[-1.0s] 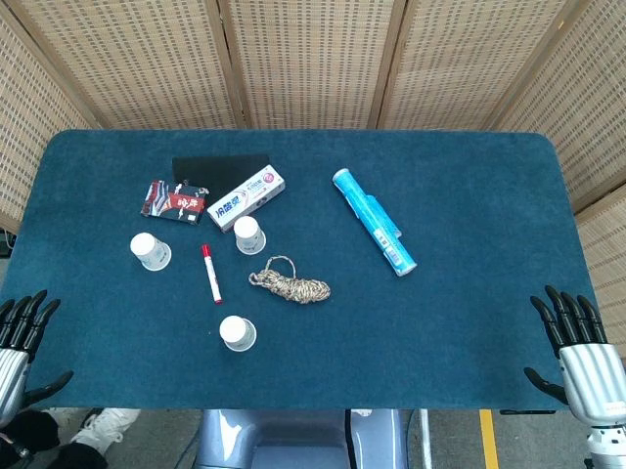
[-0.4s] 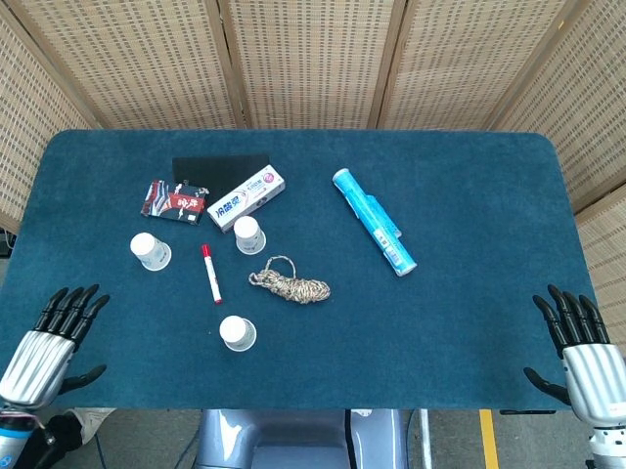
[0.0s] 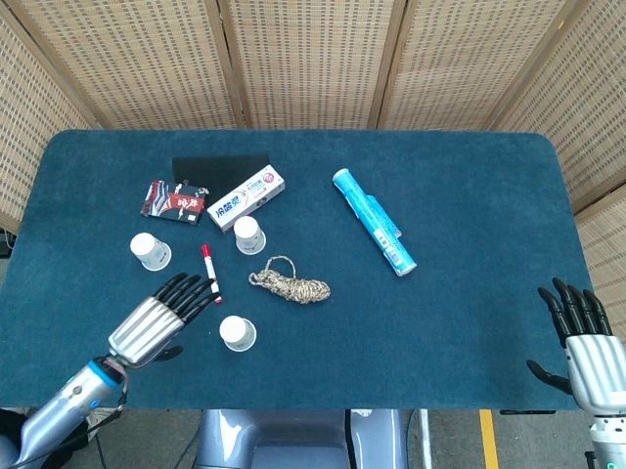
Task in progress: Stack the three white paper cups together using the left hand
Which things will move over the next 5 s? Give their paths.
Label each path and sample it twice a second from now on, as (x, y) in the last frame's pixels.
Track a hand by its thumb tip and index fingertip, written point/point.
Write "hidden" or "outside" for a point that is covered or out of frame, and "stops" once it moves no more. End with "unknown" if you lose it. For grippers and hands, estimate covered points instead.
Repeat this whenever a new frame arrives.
white paper cup: (238, 333) (238, 333) (240, 334) (248, 292) (253, 227) (249, 220) (248, 226) (248, 231) stops
left robot hand: (182, 349)/(218, 294) (224, 338)/(266, 303) (223, 339)/(255, 313) (231, 303)/(257, 268) (244, 238)/(254, 200) (240, 233)/(249, 196) (234, 235)/(250, 170) (176, 250)/(188, 192) (140, 261)/(148, 211) (143, 265)/(151, 227) (156, 255)/(158, 225)
right robot hand: (528, 362)/(540, 289) (536, 356)/(550, 283) (538, 354)/(554, 281) (540, 352)/(559, 278) (551, 347)/(573, 275) (555, 346)/(578, 274) (555, 346)/(578, 274) (550, 348)/(572, 276) stops

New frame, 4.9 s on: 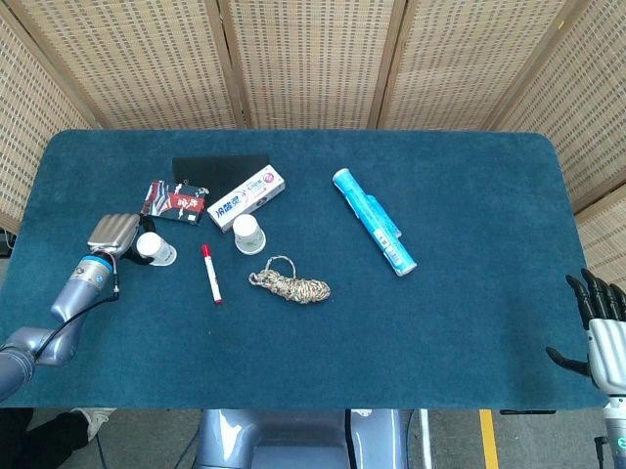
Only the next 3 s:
white paper cup: (156, 249) (177, 225) (222, 212) (237, 216) (248, 233) stops
left robot hand: (152, 260)/(155, 230) (173, 237)/(172, 204) (217, 225)/(220, 190) (232, 230)/(235, 194) (232, 234)/(240, 166) (178, 249)/(176, 178) (86, 297)/(58, 227)

